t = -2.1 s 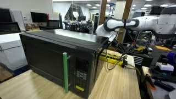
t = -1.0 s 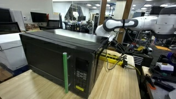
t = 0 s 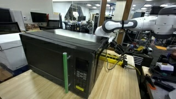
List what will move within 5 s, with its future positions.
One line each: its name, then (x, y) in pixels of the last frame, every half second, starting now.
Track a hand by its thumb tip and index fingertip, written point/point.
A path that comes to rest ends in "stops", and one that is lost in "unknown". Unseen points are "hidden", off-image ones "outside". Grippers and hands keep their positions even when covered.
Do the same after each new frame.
white VR controller: (171, 50) (171, 50) (172, 50) (171, 51) (169, 52) (167, 53) (164, 53) (163, 52) (163, 50) (161, 51) (159, 50)
human hand: (174, 50)/(171, 52) (173, 50)/(170, 52) (174, 51)/(171, 53) (173, 51)/(170, 54) (172, 52)/(169, 54) (170, 52)/(167, 55) (167, 52)/(164, 55) (167, 52)/(163, 54) (166, 50)/(163, 53) (165, 50)/(161, 53) (162, 50)/(159, 53)

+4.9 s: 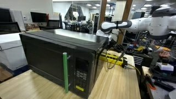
white VR controller: (159, 50) (158, 50) (157, 51) (156, 51) (155, 51) (154, 50) (153, 49) (154, 50) (156, 50) (158, 50) (160, 50)
human hand: (163, 50)/(159, 53) (161, 50)/(157, 53) (160, 51)/(156, 54) (159, 52)/(155, 54) (158, 51)/(154, 54) (157, 50)/(153, 53) (156, 50)/(152, 52) (157, 50)/(153, 53) (159, 50)/(155, 53) (162, 50)/(158, 53) (164, 50)/(160, 53)

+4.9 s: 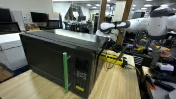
white VR controller: (160, 50) (161, 50) (161, 50) (165, 49) (171, 46) hidden hidden hidden hidden hidden hidden
human hand: (163, 50)/(160, 53) (164, 50)/(161, 52) (165, 50)/(162, 52) (169, 49)/(165, 51) (174, 47)/(170, 49) outside outside outside outside outside outside

